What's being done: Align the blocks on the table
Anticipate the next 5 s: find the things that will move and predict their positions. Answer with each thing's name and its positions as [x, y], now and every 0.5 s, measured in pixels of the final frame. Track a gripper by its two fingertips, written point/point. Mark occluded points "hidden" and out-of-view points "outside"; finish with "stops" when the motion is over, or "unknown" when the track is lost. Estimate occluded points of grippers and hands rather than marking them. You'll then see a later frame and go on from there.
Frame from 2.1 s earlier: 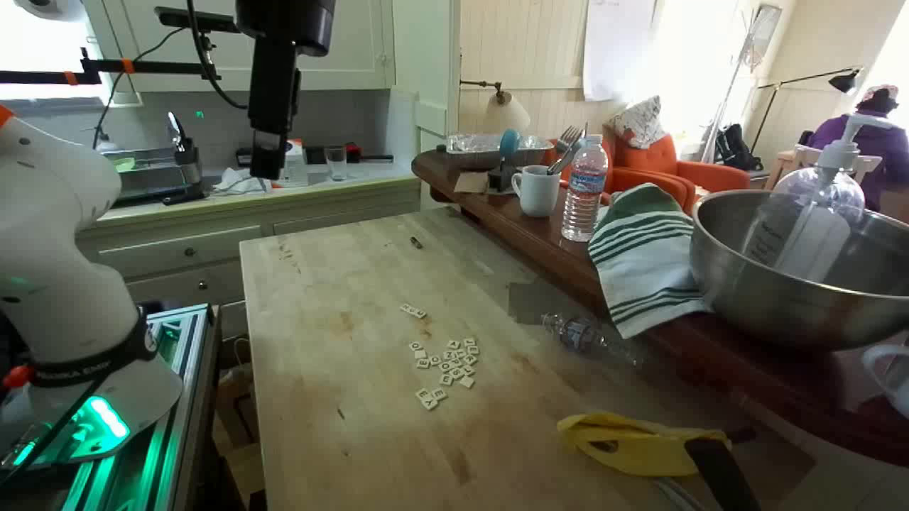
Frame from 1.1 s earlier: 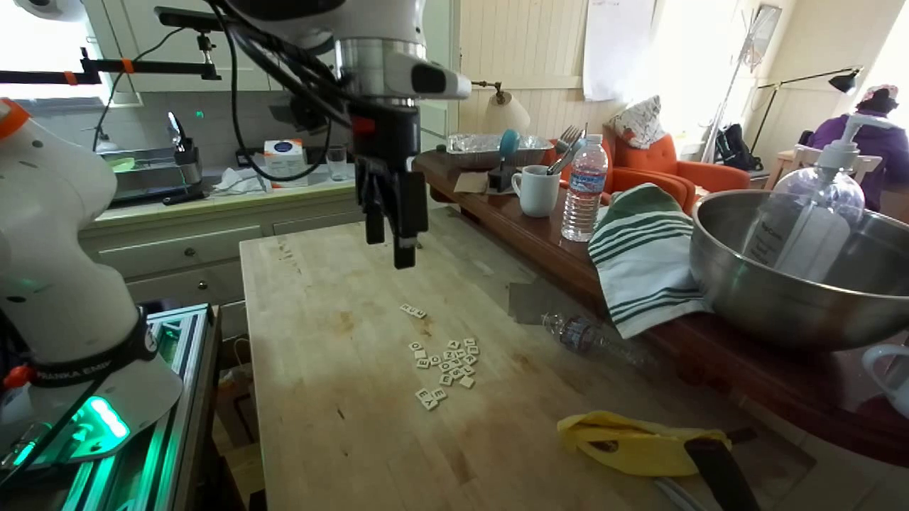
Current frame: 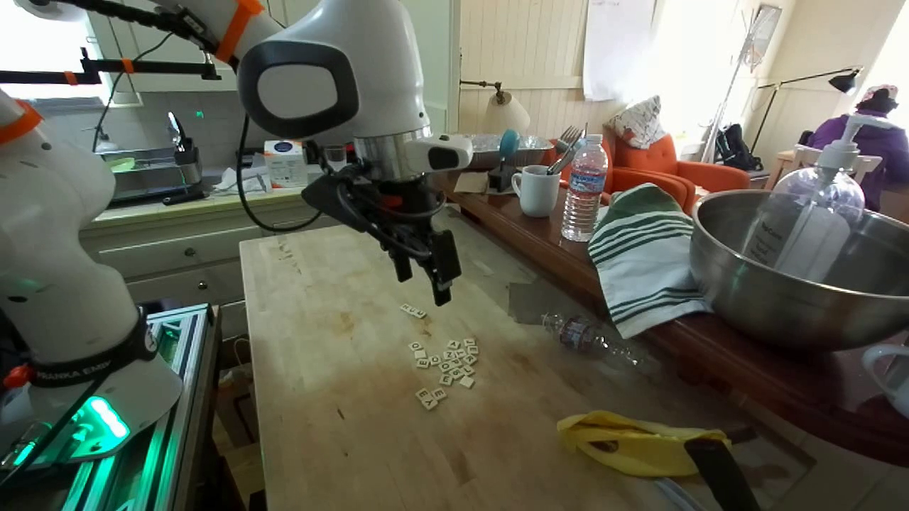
gripper: [442, 303]/[406, 282] [446, 330]/[412, 306] [448, 331]/[414, 306] [448, 348]/[431, 333] [450, 355]/[450, 355] [457, 372]/[457, 371] [462, 367]/[462, 366] [463, 371]/[462, 370] [463, 369]/[463, 369] [463, 370]/[462, 370] [463, 378]/[463, 378]

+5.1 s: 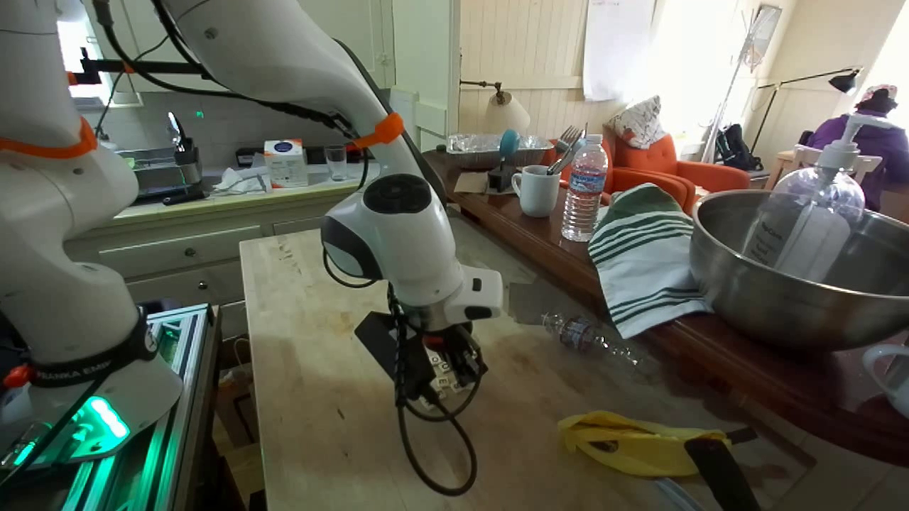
small cream letter tile: [460, 385] [461, 405] [459, 417] [456, 422] [457, 423] [458, 423] [459, 423] [460, 423] [460, 423] [469, 419] [488, 405]
gripper: [464, 382]/[464, 381] [470, 402]/[470, 401] [469, 414]/[468, 413] [467, 415]/[466, 415] [463, 415]/[462, 415] [447, 432]/[446, 432] [457, 426]/[456, 425] [463, 415]/[463, 415] [459, 416]/[459, 416] [470, 412]/[470, 412] [490, 400]/[490, 400]

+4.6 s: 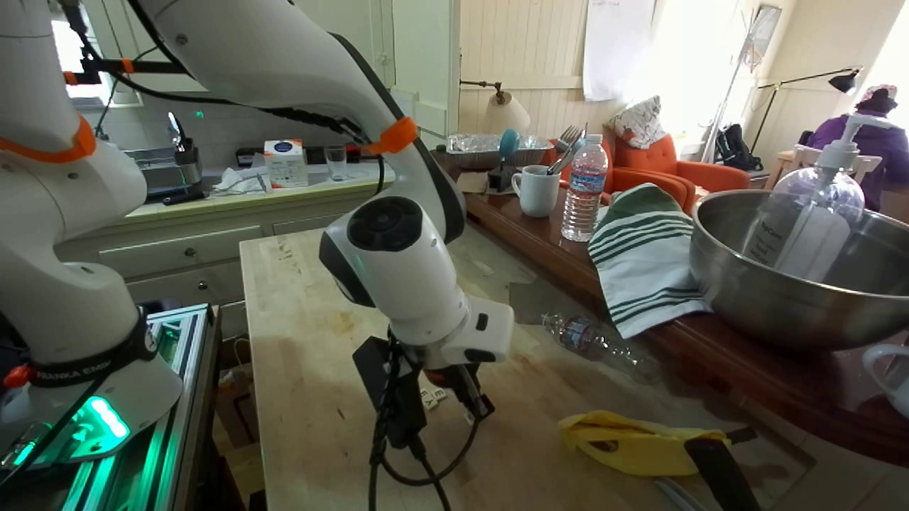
small cream letter tile: [472, 417] [492, 401] hidden hidden hidden [472, 336] [463, 334] [452, 330] [440, 327] [435, 325] [432, 324]
gripper: [474, 411]/[474, 410] [493, 395]/[493, 395] [497, 373]/[497, 372] [492, 351]/[492, 351] [482, 335]/[482, 334] [475, 330]/[474, 330] [460, 327]/[459, 327] [448, 324]/[448, 323] [441, 322]/[441, 321] stops

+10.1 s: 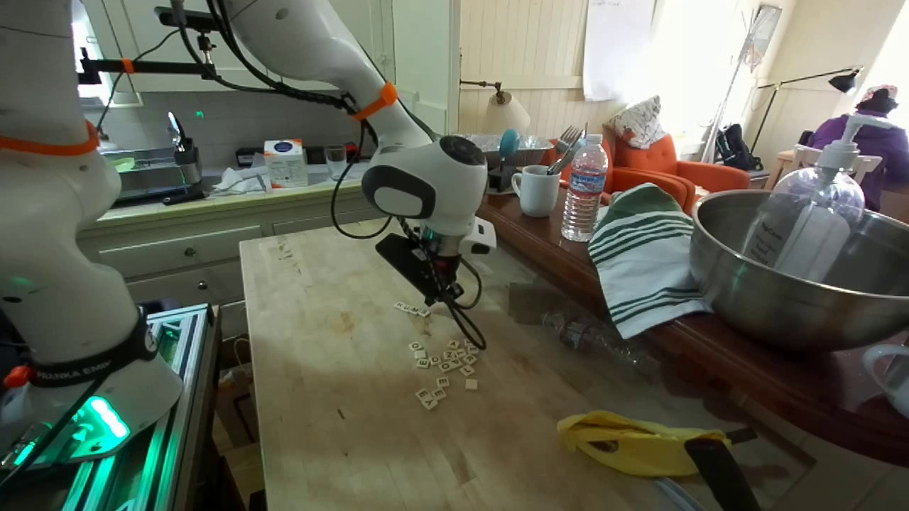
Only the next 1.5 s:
gripper: [430, 303]/[430, 303] [421, 304]/[420, 304] [417, 305]/[397, 294] [429, 302]/[392, 287]

